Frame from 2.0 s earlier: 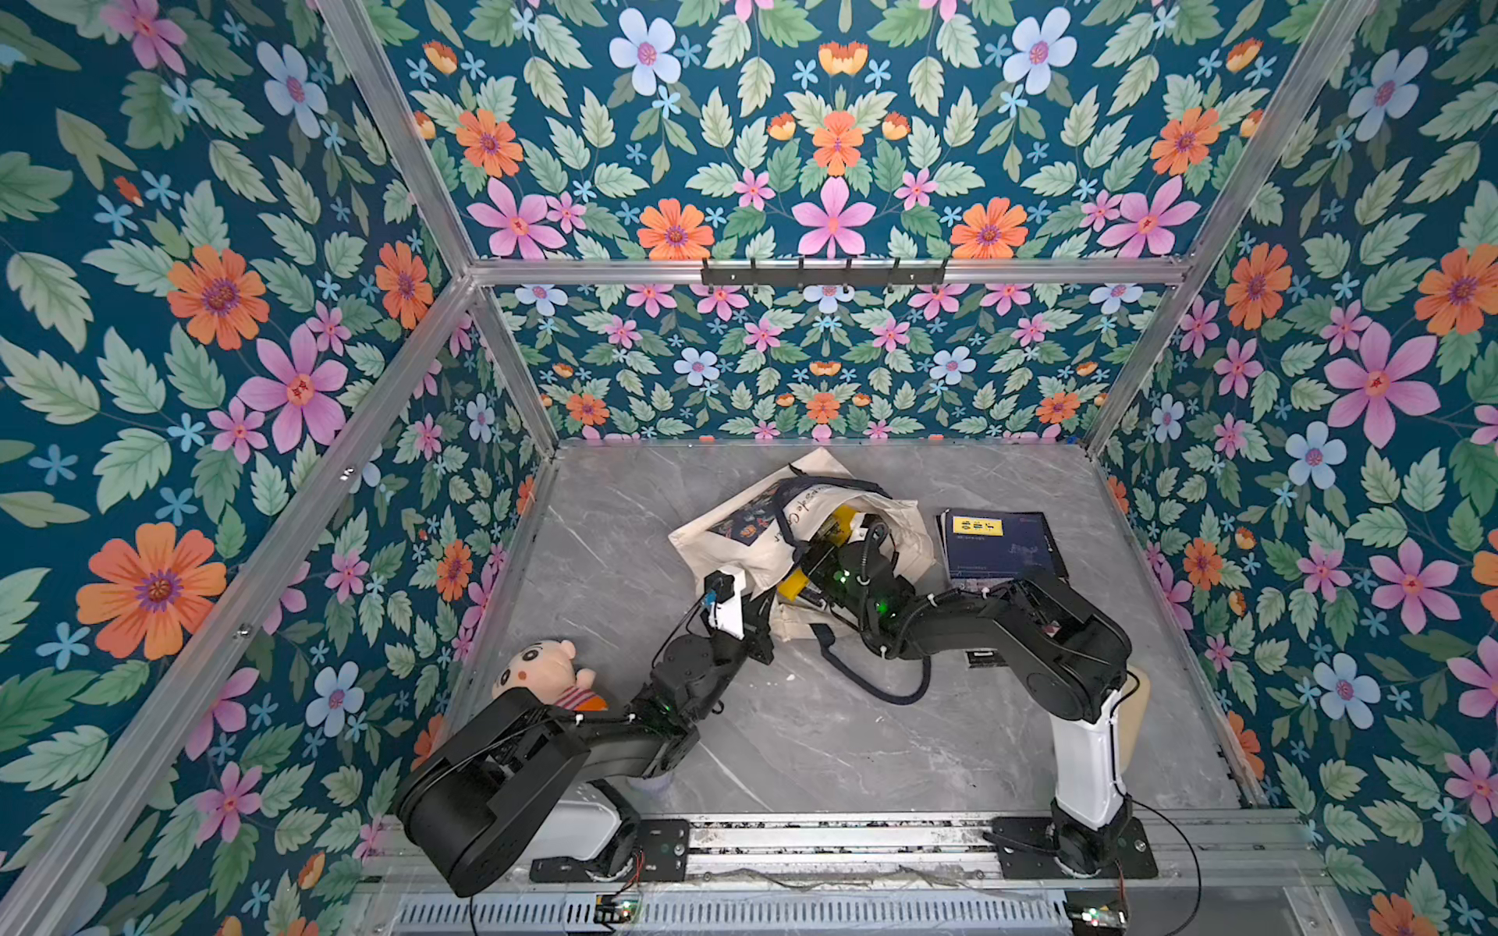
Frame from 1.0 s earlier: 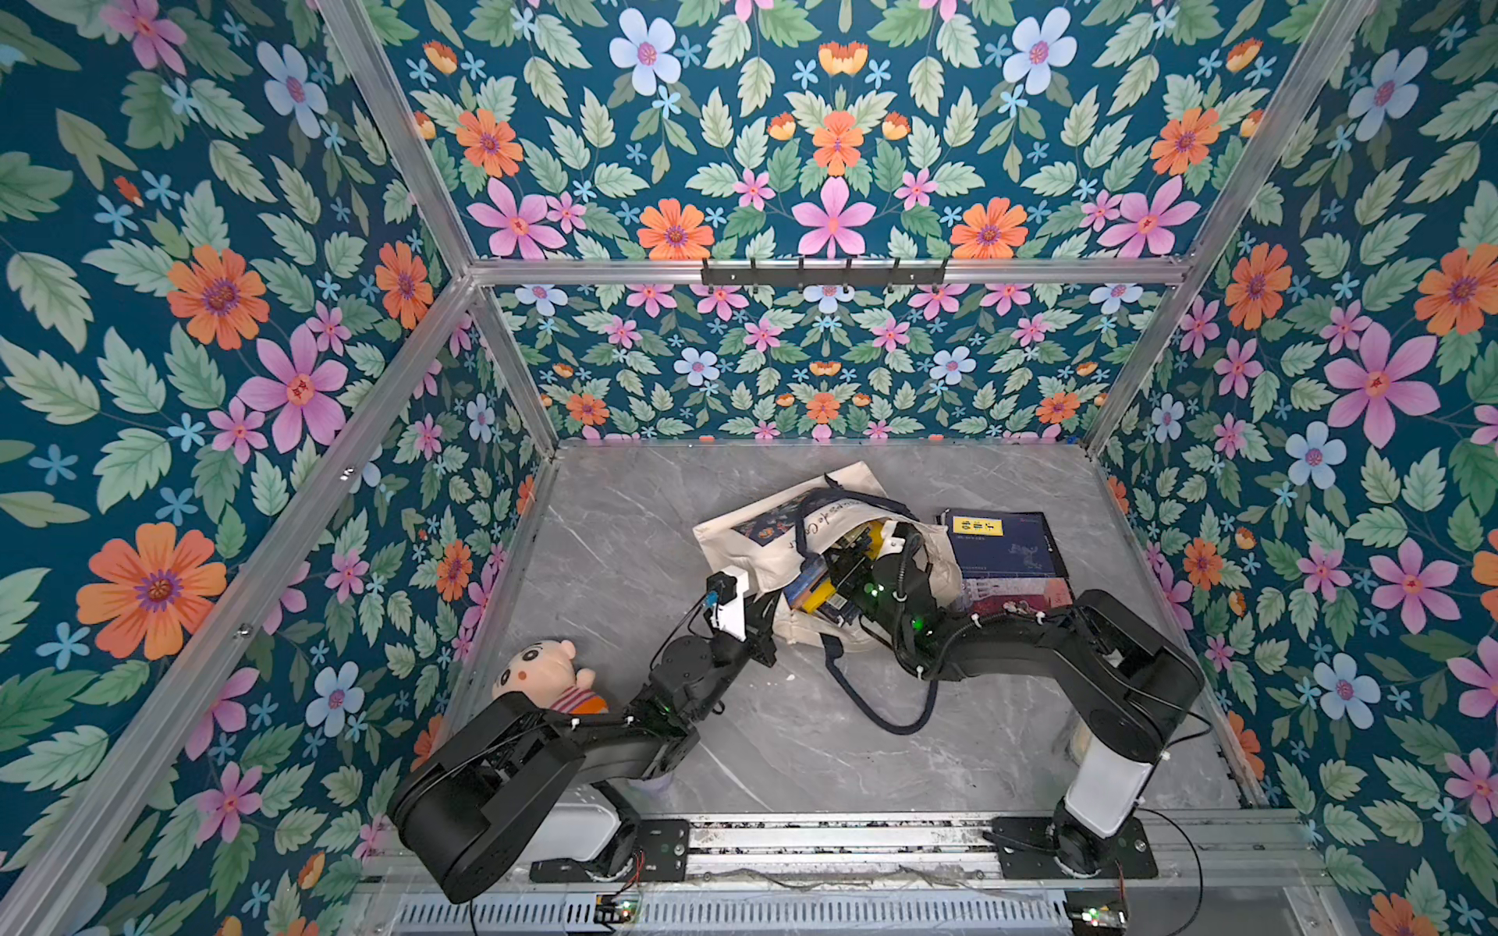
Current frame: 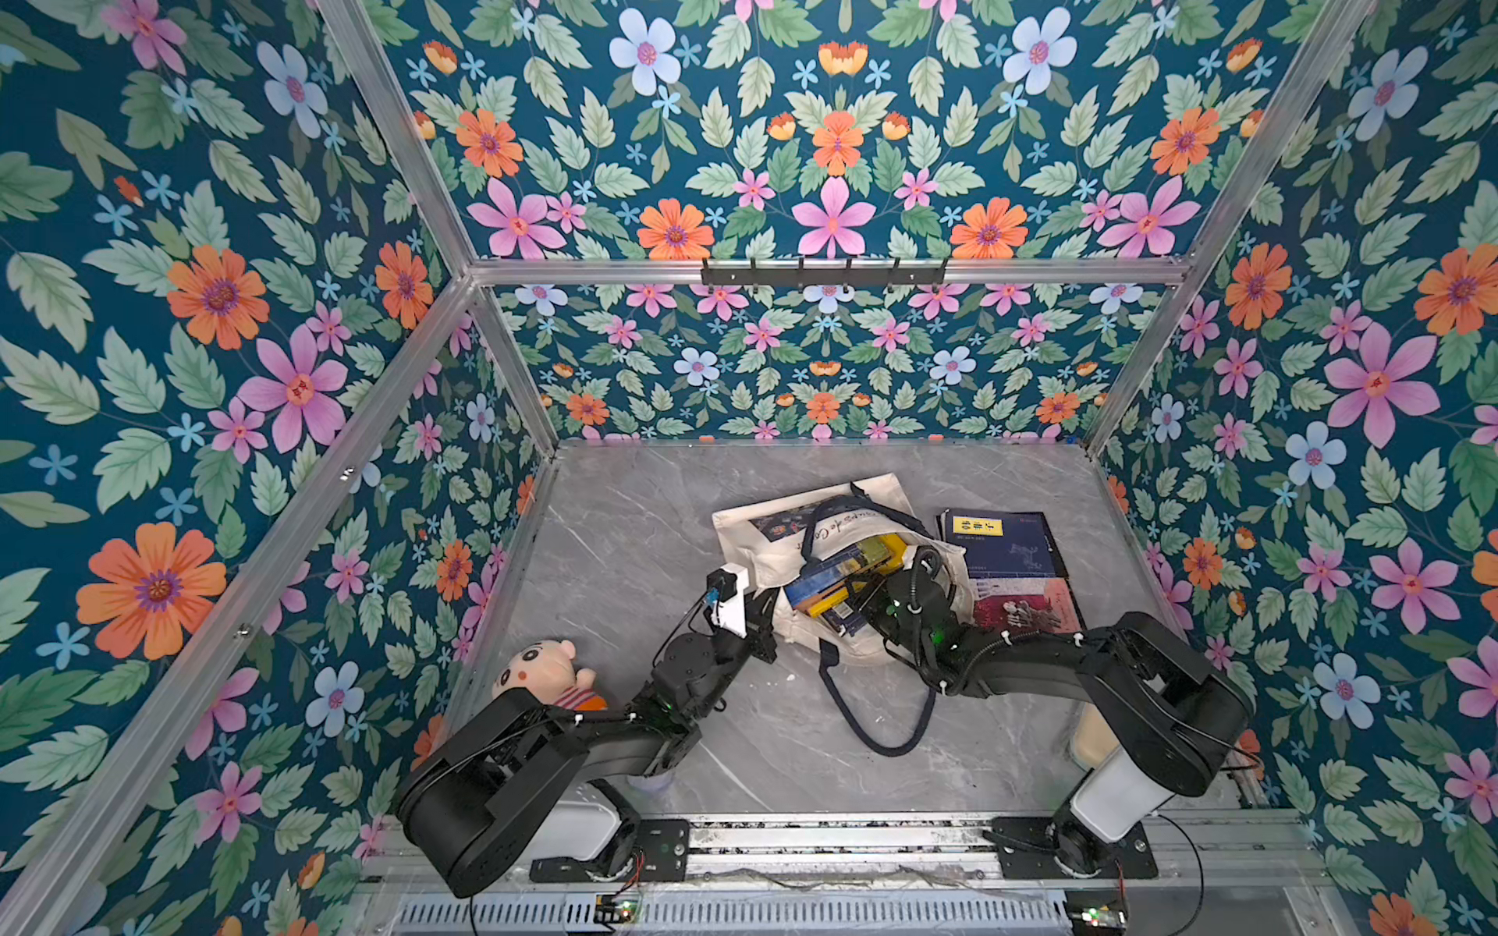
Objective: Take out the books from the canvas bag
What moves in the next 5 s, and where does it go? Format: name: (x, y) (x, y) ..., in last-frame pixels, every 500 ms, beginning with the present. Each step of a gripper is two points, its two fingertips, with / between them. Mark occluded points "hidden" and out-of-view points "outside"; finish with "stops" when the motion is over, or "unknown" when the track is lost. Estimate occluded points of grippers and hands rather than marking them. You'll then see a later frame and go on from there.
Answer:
cream canvas tote bag: (838, 564) (836, 562) (830, 555) (824, 547) (817, 538) stops
yellow book: (847, 571) (843, 569) (836, 564) (828, 558) (819, 552) (823, 554) (824, 555) hidden hidden hidden hidden
right gripper: (845, 597)/(861, 576) (837, 585)/(853, 564) (825, 576)/(841, 556) (812, 568)/(828, 548) (798, 559)/(814, 541) (806, 564)/(823, 546) (810, 568)/(826, 549) stops

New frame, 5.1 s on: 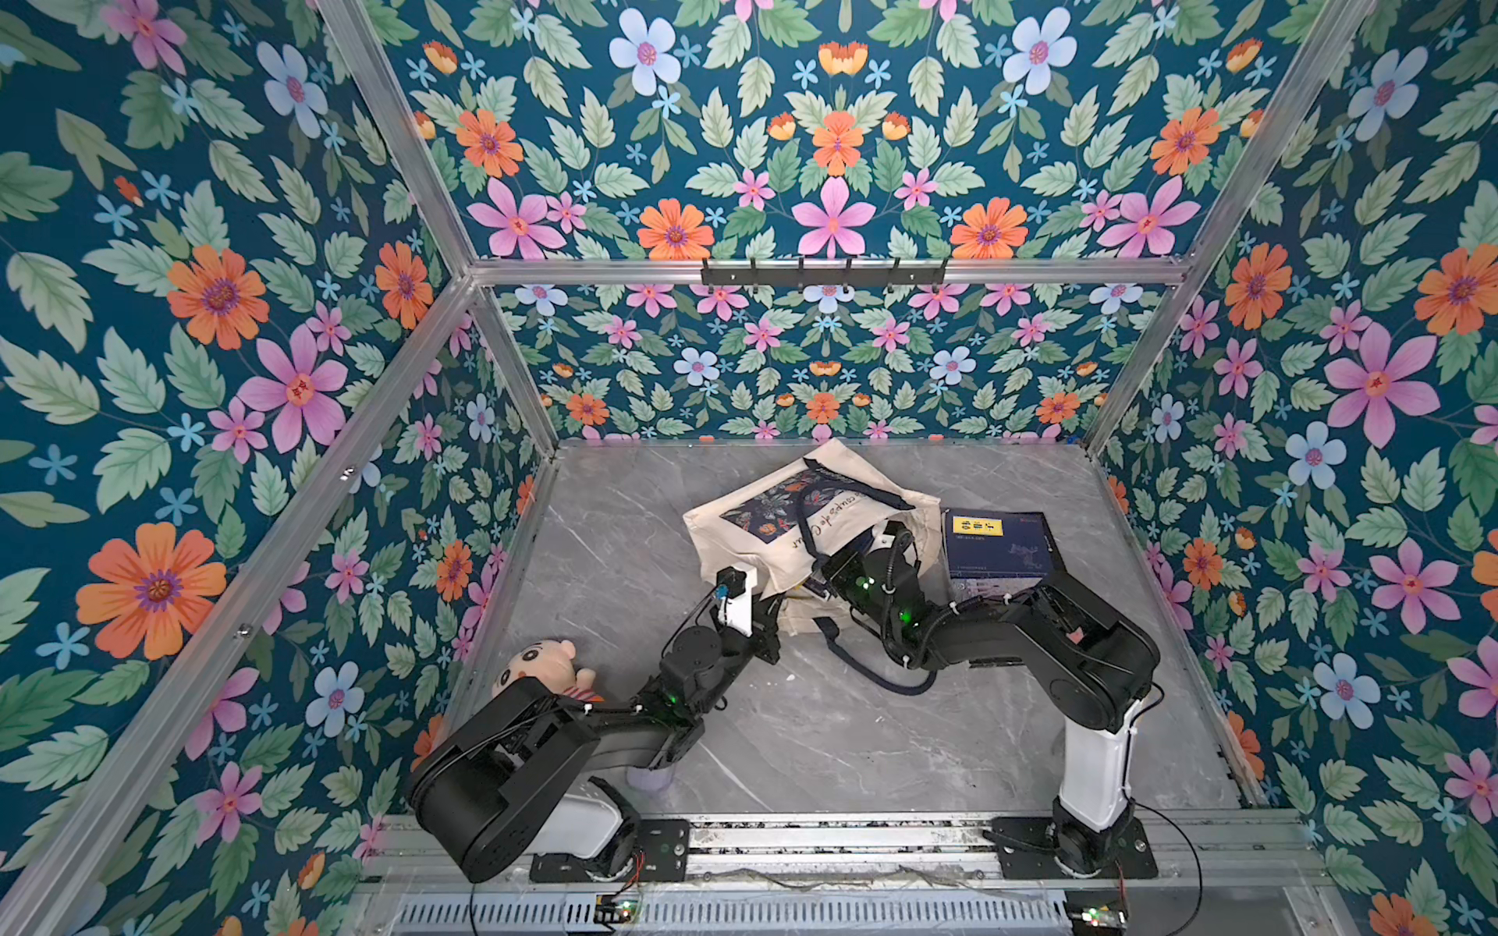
cream canvas tote bag: (812, 536) (812, 536) (813, 536) (814, 538) (826, 547) (835, 553) stops
right gripper: (808, 576)/(824, 555) (800, 567)/(816, 548) (799, 564)/(815, 546) (809, 564)/(823, 549) (832, 575)/(847, 558) (843, 585)/(859, 566) (839, 590)/(856, 570) (835, 595)/(853, 574) (827, 590)/(846, 569) (836, 585)/(851, 566) (858, 590)/(867, 576)

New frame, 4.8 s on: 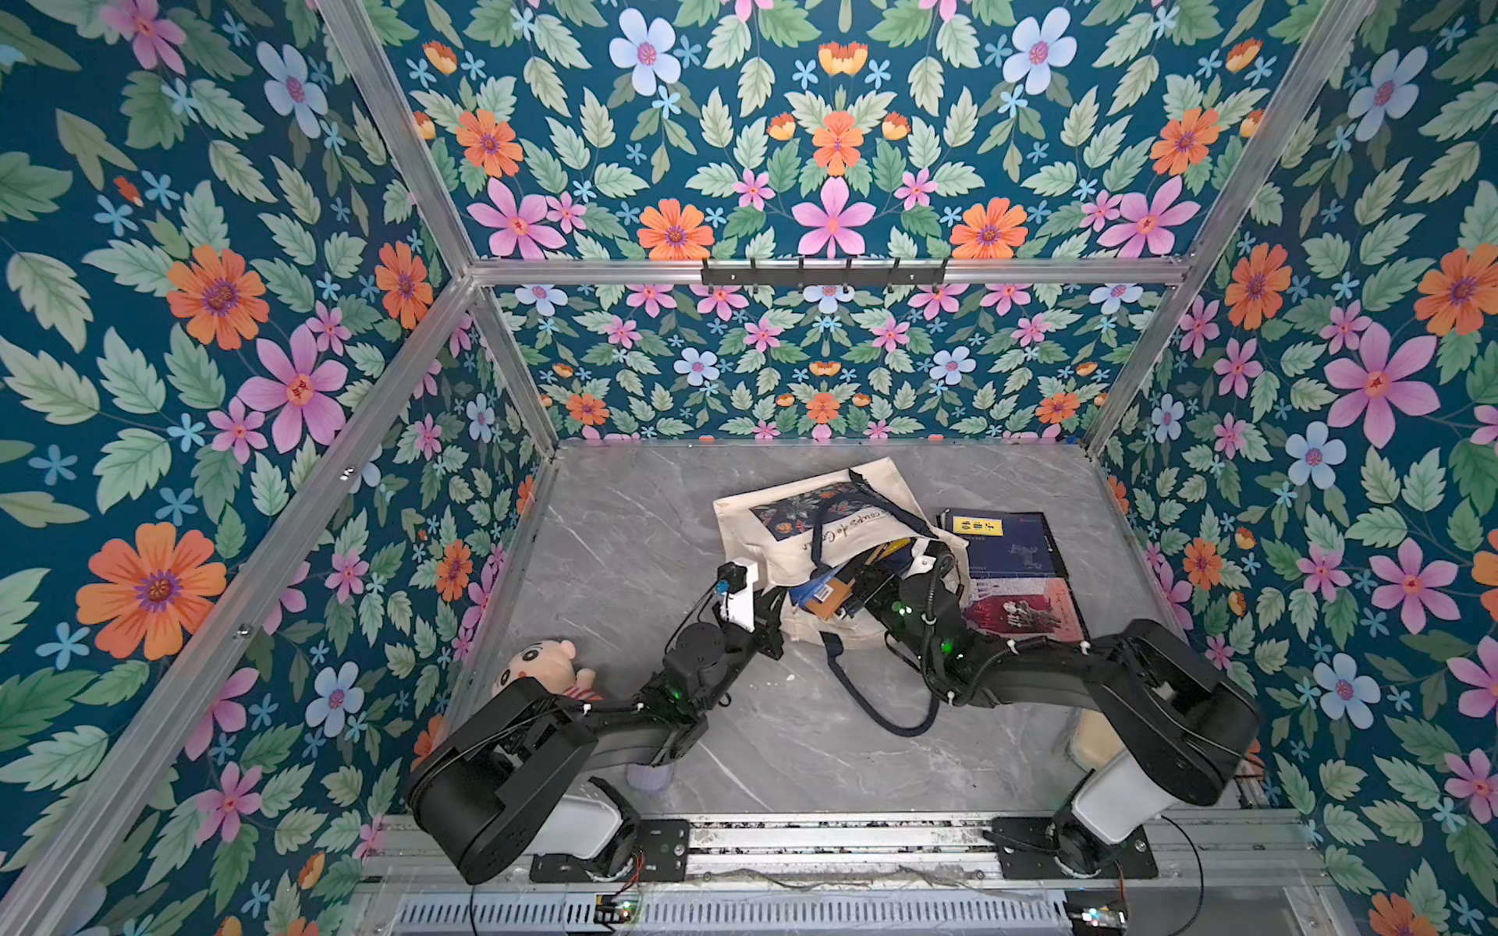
black and orange book: (845, 557) (849, 567) (849, 569) (850, 566) (866, 576) (964, 577) (1040, 584) (1055, 592) (1047, 601) (1038, 610) (1027, 614)
left gripper: (779, 585)/(786, 590) (777, 585)/(784, 590) (774, 585)/(781, 590) (769, 582)/(776, 587) (761, 576)/(768, 580) (751, 576)/(758, 579) (734, 574)/(742, 577) stops
right gripper: (857, 587)/(866, 573) (861, 593)/(869, 581) (860, 592)/(867, 581) (863, 589)/(870, 580) (890, 600)/(897, 591) (978, 619)/(985, 609) (1035, 626)/(1043, 616) (1043, 626)/(1050, 617) (1035, 629)/(1042, 620) (1026, 631)/(1033, 624) (1017, 631)/(1026, 624)

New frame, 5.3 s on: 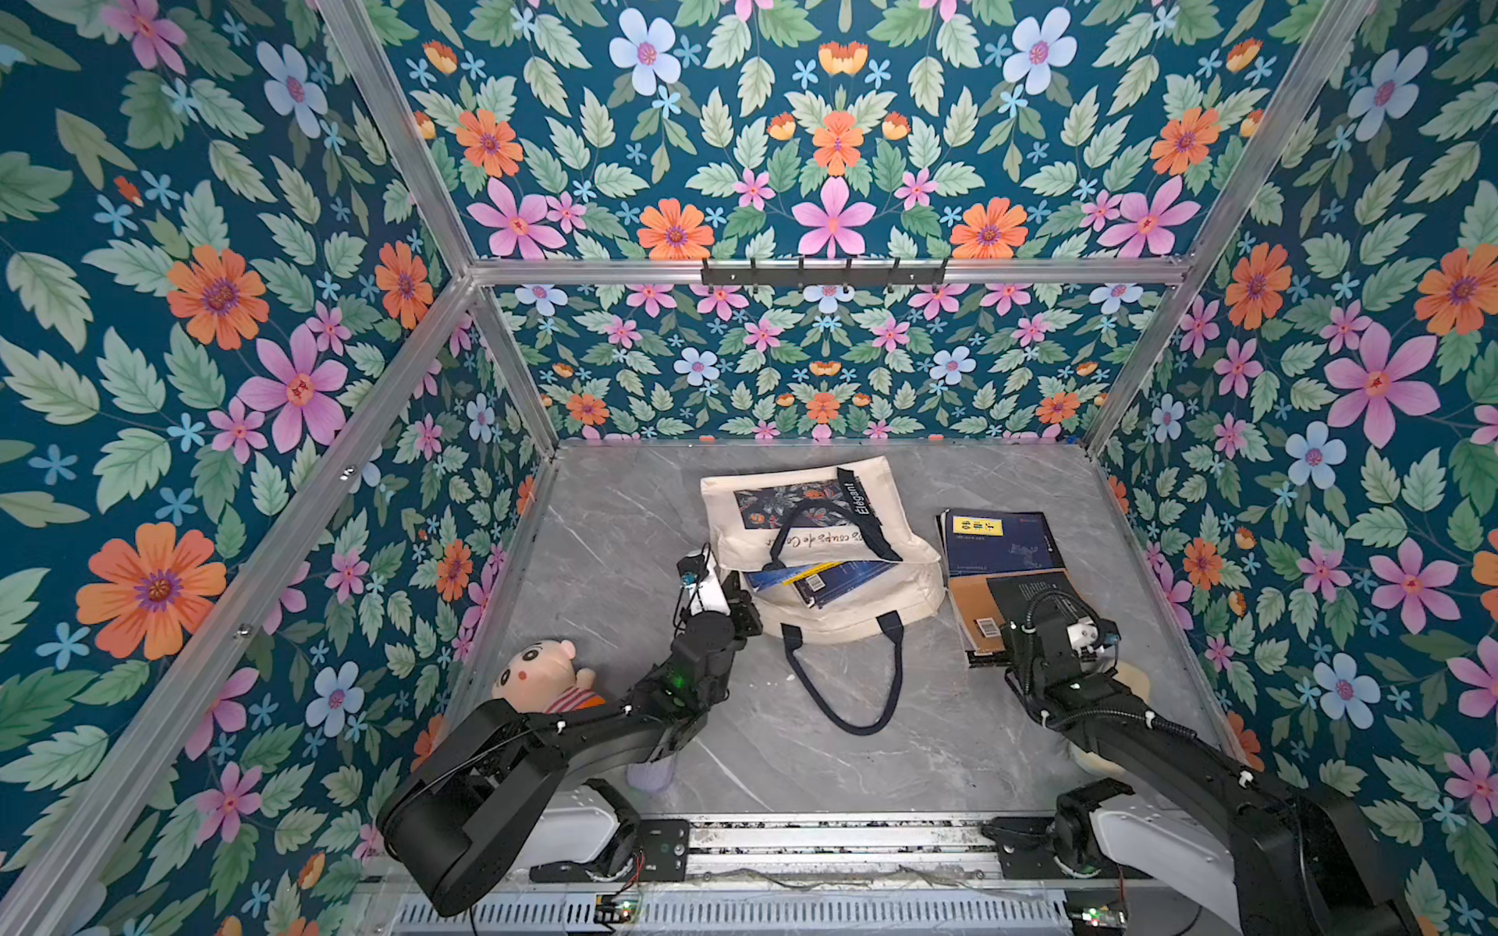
left gripper: (728, 573)/(735, 576) (730, 573)/(737, 576) (733, 573)/(740, 576) (738, 574)/(745, 577) (743, 576)/(750, 578) (752, 578)/(759, 581) (759, 580)/(766, 583) stops
right gripper: (1011, 629)/(1023, 622) (1014, 622)/(1039, 608) (977, 608)/(1006, 590) (913, 605)/(937, 585) (859, 614)/(876, 595) (826, 606)/(845, 585) (807, 589)/(828, 569) (804, 581)/(824, 560) (805, 577)/(820, 559) (820, 577)/(830, 565) (841, 582)/(848, 572)

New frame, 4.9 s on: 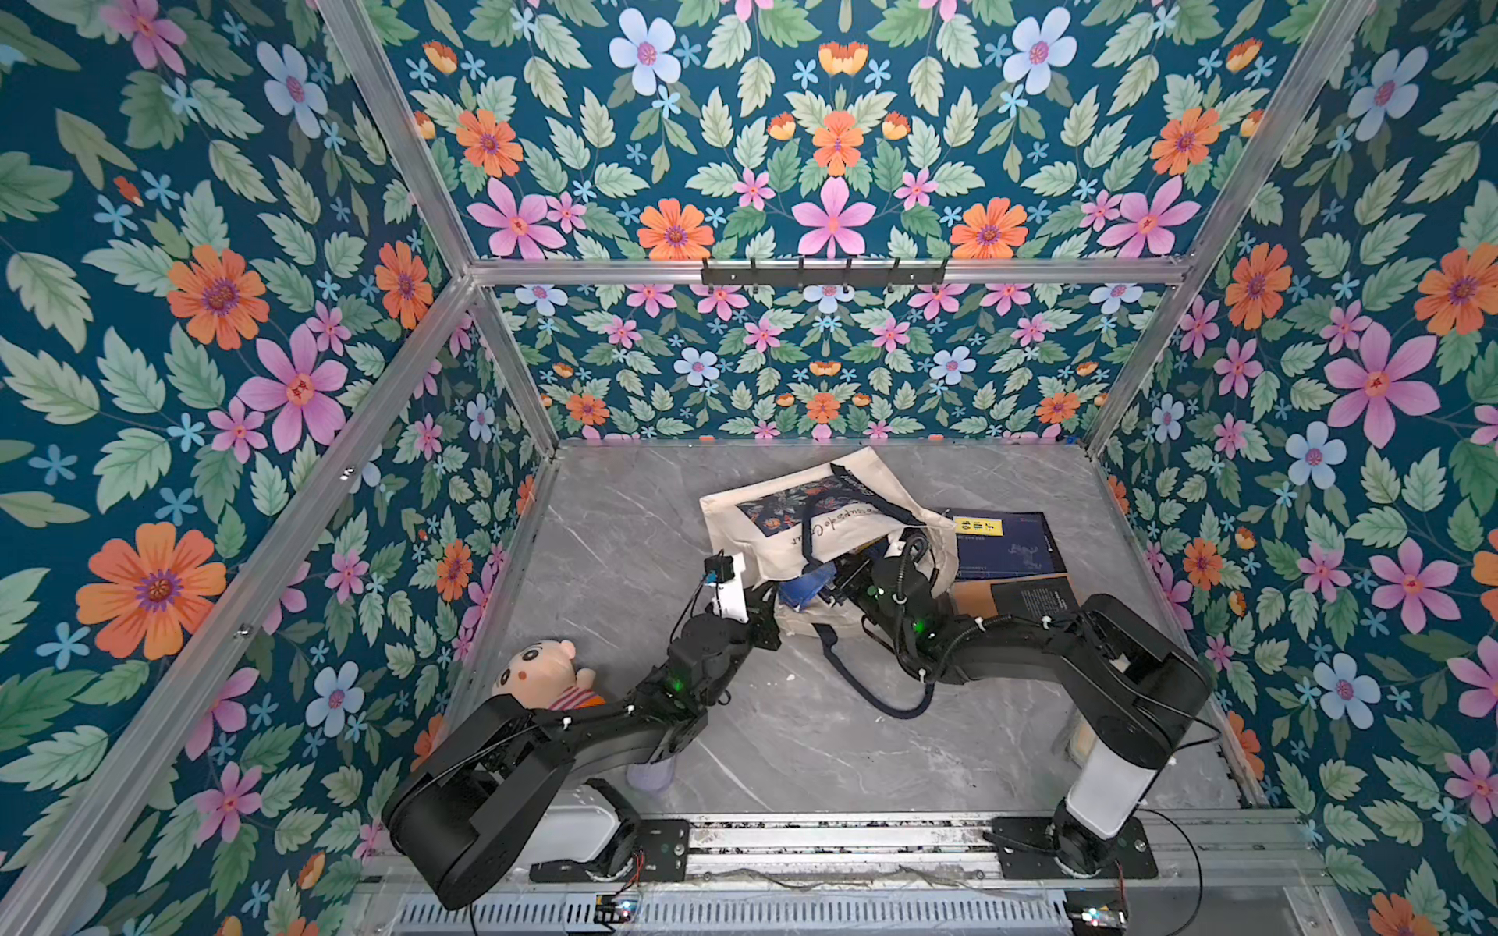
cream canvas tote bag: (826, 543) (826, 543) (826, 543) (831, 550) (824, 548) (789, 543) stops
blue and green Animal Farm book: (831, 550) (839, 560) (844, 563) (857, 573) (859, 580) (833, 569) (907, 553) (1011, 523) (1028, 514) (1020, 533) (1004, 543)
left gripper: (770, 580)/(777, 585) (770, 580)/(777, 585) (770, 580)/(777, 585) (763, 576)/(770, 580) (747, 578)/(754, 580) (723, 576)/(730, 578) stops
right gripper: (840, 580)/(847, 571) (848, 590)/(855, 581) (853, 594)/(860, 585) (873, 594)/(880, 585) (890, 594)/(896, 585) (873, 573)/(878, 564) (939, 575)/(946, 566) (1016, 557)/(1023, 548) (1025, 542)/(1032, 535) (1011, 549)/(1018, 542) (997, 557)/(1004, 550)

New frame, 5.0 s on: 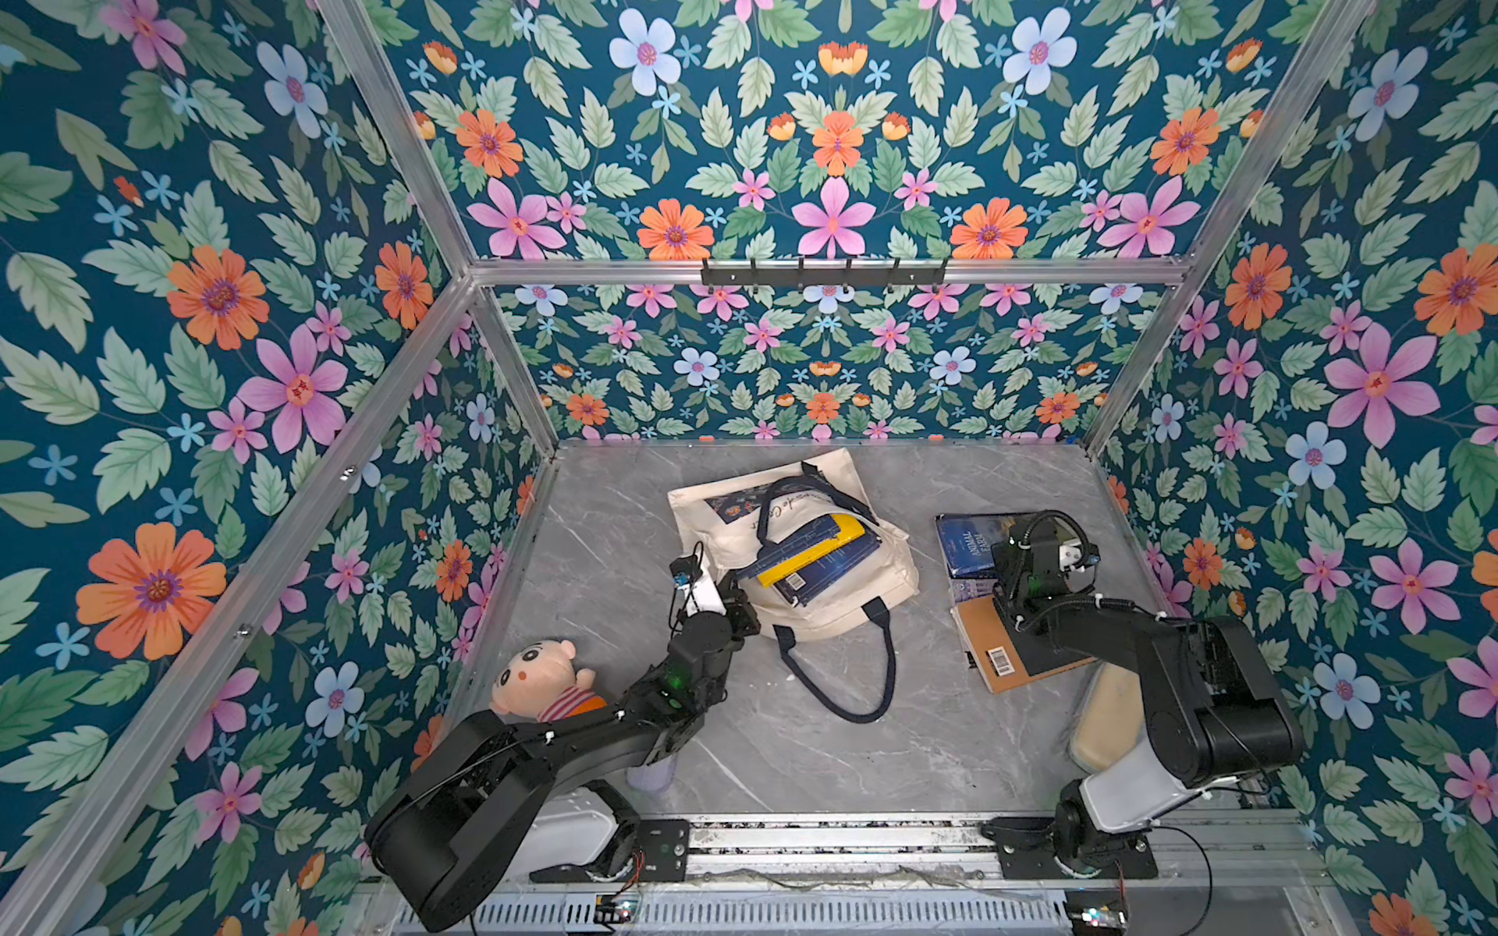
left gripper: (728, 571)/(735, 573) (730, 571)/(737, 573) (730, 570)/(737, 572) (731, 569)/(738, 571) (733, 569)/(740, 571) (733, 569)/(740, 571) (733, 569)/(740, 571) (733, 569)/(740, 571) (744, 573)/(751, 576) (756, 581)/(763, 583) (763, 585)/(770, 587)
right gripper: (997, 557)/(1004, 550) (995, 559)/(1007, 548) (998, 559)/(1016, 545) (1007, 561)/(1028, 543) (1013, 560)/(1035, 543) (1005, 549)/(1029, 531) (997, 538)/(1023, 519) (999, 541)/(1027, 522) (903, 599)/(920, 576) (833, 586)/(851, 562) (791, 578)/(810, 555)

